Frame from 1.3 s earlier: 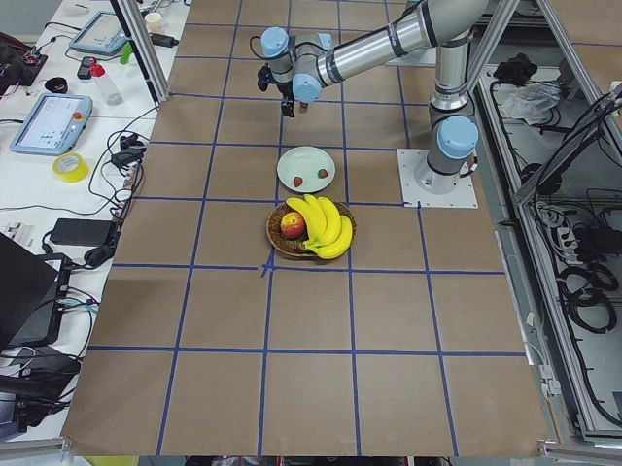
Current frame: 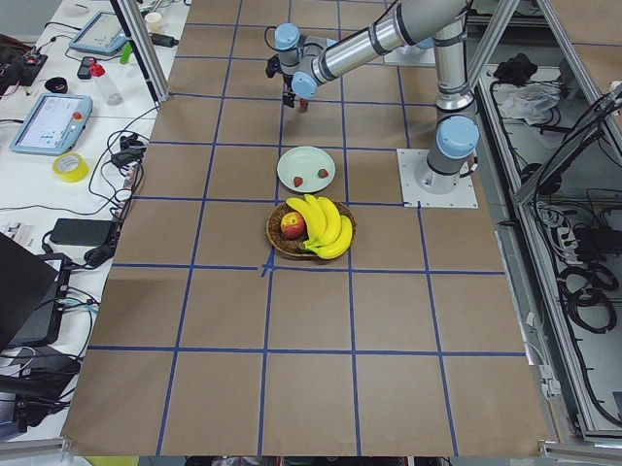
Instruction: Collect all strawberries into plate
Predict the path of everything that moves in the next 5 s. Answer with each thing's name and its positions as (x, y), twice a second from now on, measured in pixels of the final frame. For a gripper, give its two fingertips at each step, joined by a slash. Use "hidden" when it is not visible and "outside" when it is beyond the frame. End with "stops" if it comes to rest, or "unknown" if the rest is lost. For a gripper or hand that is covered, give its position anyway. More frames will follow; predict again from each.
red strawberry: (303, 107) (303, 107) (301, 103) (297, 96) (288, 123) (279, 152) (283, 155) (288, 158) stops
robot's left gripper: (293, 109)/(302, 91) (297, 111)/(307, 95) (301, 109)/(305, 101) (296, 102)/(300, 97) (279, 113)/(282, 107) (280, 155)/(282, 148) (293, 171)/(294, 164) (287, 167)/(288, 145) (279, 129)/(281, 106) (294, 97)/(294, 76) (296, 79)/(295, 59)

